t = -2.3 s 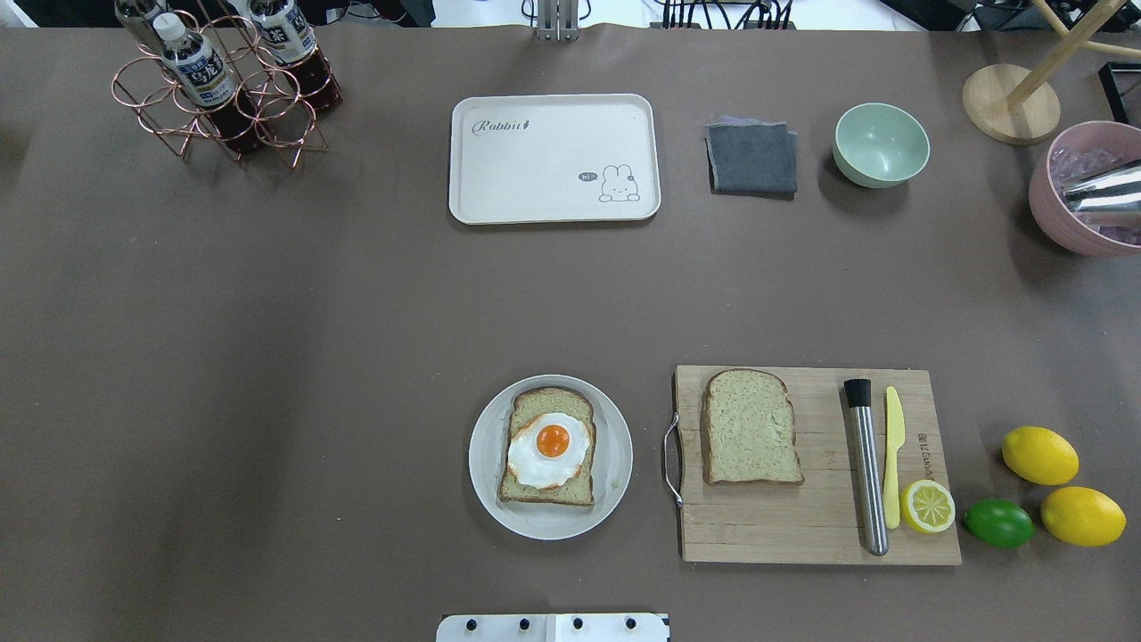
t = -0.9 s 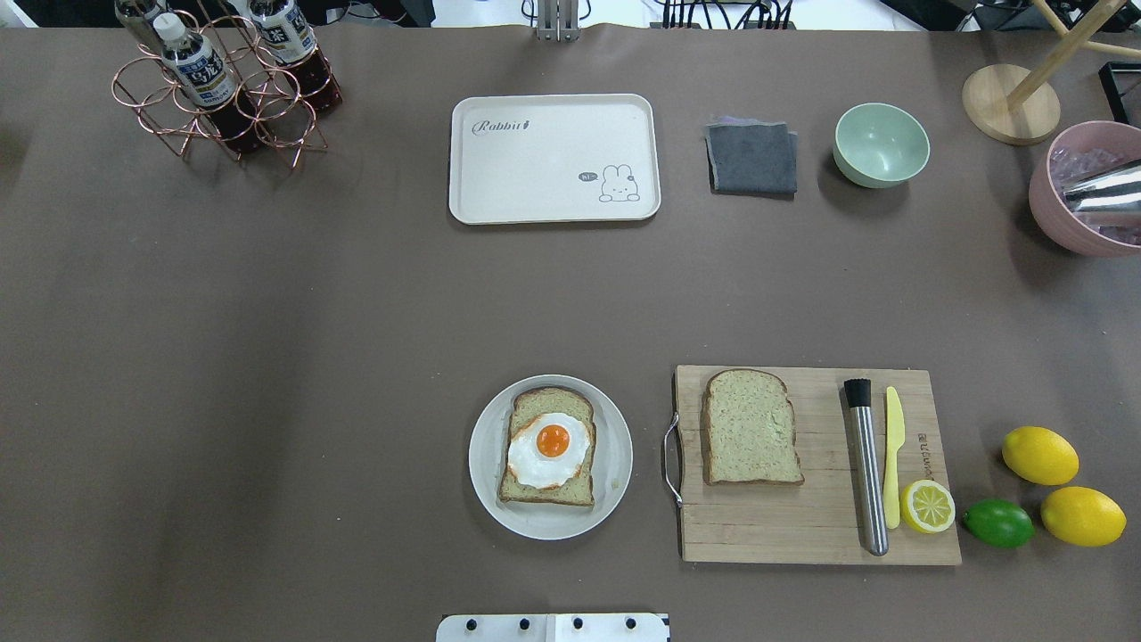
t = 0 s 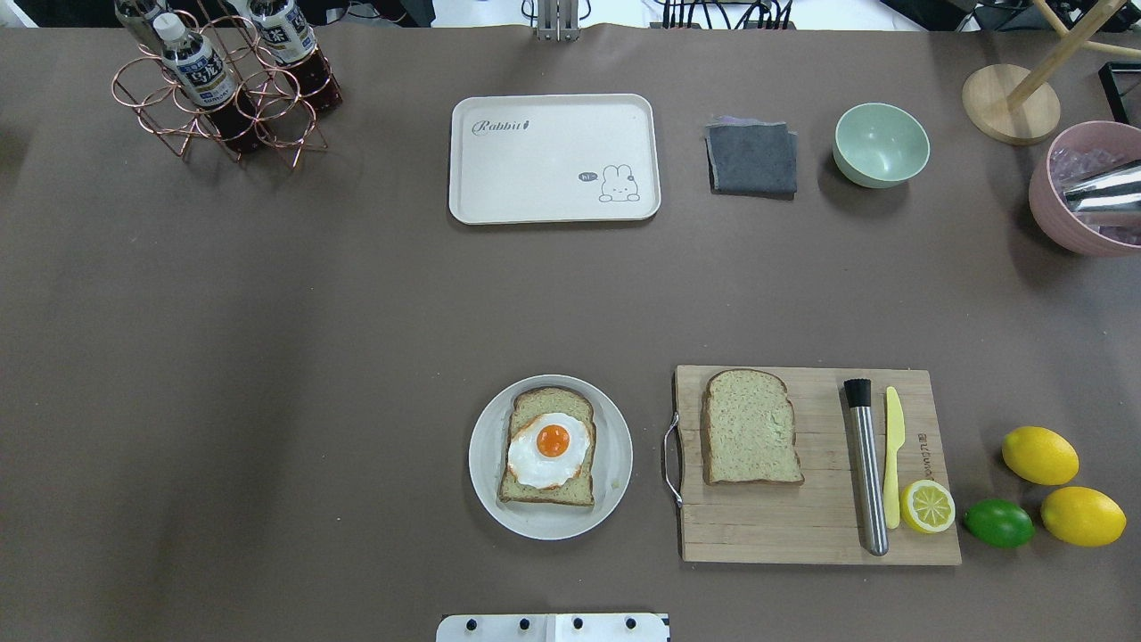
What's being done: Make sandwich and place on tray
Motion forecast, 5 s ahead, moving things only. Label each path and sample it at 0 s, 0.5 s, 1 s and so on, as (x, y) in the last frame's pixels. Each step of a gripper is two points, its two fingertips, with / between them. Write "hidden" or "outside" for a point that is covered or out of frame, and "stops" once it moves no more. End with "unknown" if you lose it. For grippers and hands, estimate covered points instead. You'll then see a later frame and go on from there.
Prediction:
robot's left gripper: outside outside outside outside outside outside (69, 250)/(127, 256) (231, 299)/(287, 301) (309, 339)/(365, 343) (318, 340)/(374, 344) (318, 337)/(374, 342)
robot's right gripper: outside outside outside outside outside (1120, 272)/outside (956, 287)/(1019, 288) (836, 341)/(898, 343) (787, 370)/(849, 373) (759, 374)/(818, 382) (765, 386)/(819, 392)

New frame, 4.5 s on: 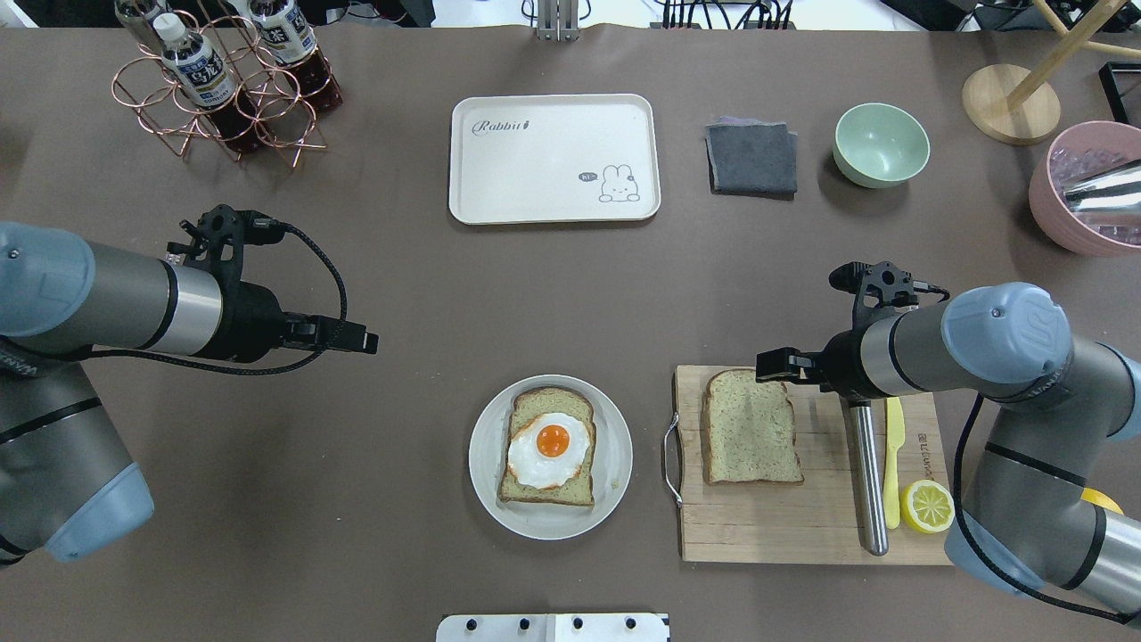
plain bread slice: (751, 428) (751, 428) (751, 431) (749, 434) (730, 424) (706, 410) (683, 396) (591, 439) (571, 454) (546, 460) (546, 454)
robot's right gripper: (759, 375)/(818, 383) (765, 387)/(819, 393) (769, 400)/(790, 402) (767, 410)/(789, 411) (774, 404)/(782, 405) (775, 377)/(783, 378) (722, 358)/(727, 359) (617, 402)/(623, 403) (574, 435)/(580, 436) (568, 428)/(574, 430) (576, 423)/(581, 424)

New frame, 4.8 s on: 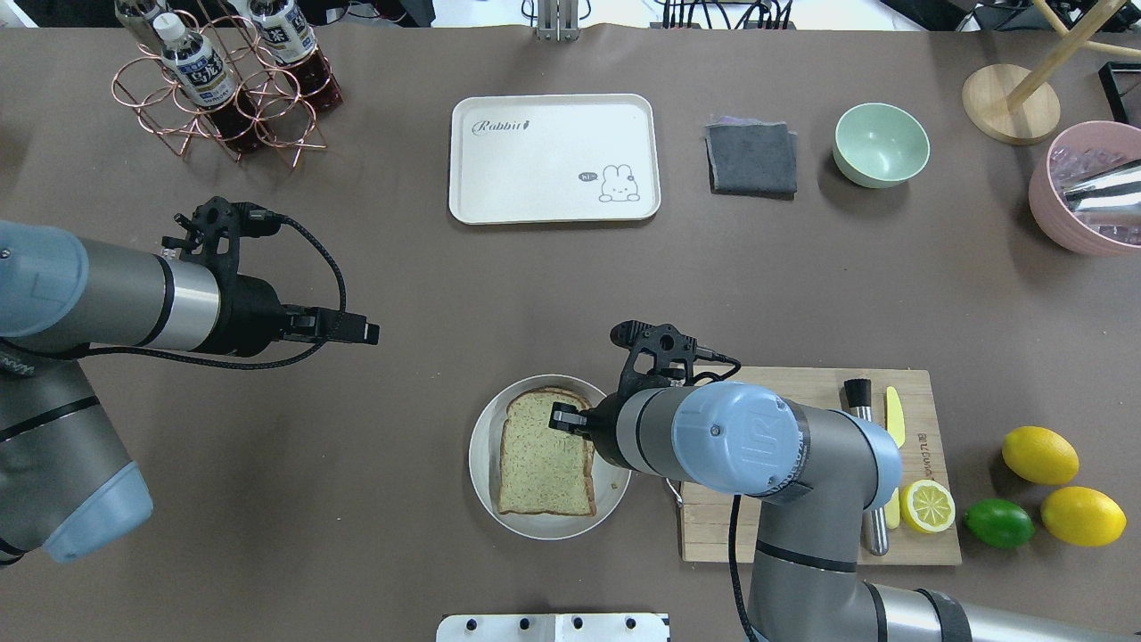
robot's left gripper: (319, 331)/(376, 335) (321, 332)/(378, 335) (323, 332)/(380, 335) (339, 342)/(396, 347) (378, 354)/(439, 359) (411, 367)/(475, 373) (423, 380)/(487, 386) (430, 405)/(490, 411) (451, 427)/(486, 432) (461, 446)/(488, 451) (468, 459)/(492, 463)
robot's right gripper: (574, 424)/(579, 425) (579, 419)/(585, 420) (565, 390)/(622, 400) (634, 318)/(701, 328) (784, 246)/(851, 248) (997, 198)/(1065, 194) outside outside outside stops

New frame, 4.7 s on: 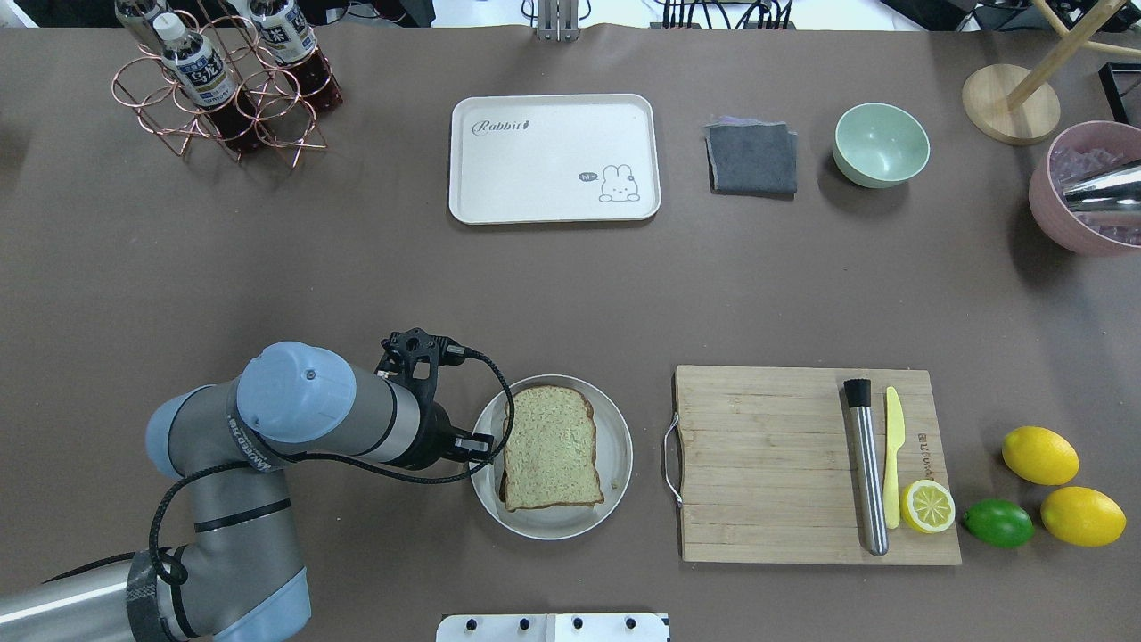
plain bread slice: (551, 449) (550, 471) (550, 492) (549, 509) (544, 463) (515, 283) (512, 200) (535, 165) (573, 157) stops
round white plate: (551, 457) (552, 462) (553, 467) (554, 469) (545, 424) (511, 251) (505, 174) (529, 138) (562, 127) (567, 132) (565, 139)
bread slice with egg topping: (547, 448) (550, 457) (552, 467) (554, 473) (545, 429) (511, 258) (505, 179) (528, 143) (560, 134) (566, 139) (566, 146)
robot's left gripper: (462, 451)/(490, 456) (471, 464)/(493, 468) (475, 468)/(490, 471) (478, 446)/(481, 446) (460, 372)/(463, 372) (438, 250)/(441, 250) (436, 150)/(439, 149) (469, 129)/(472, 129) (503, 132)/(506, 132) (471, 109)/(506, 106) (406, 120)/(465, 115)

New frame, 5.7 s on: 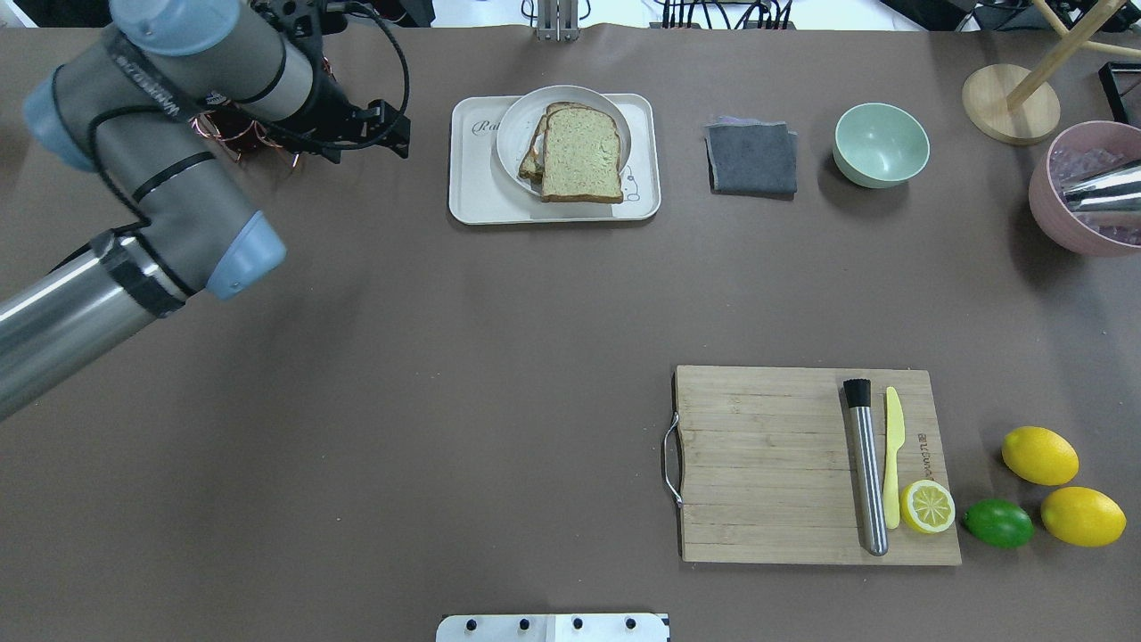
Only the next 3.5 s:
robot's left gripper: (236, 190)/(302, 191) outside/(48, 185) outside outside outside outside outside outside

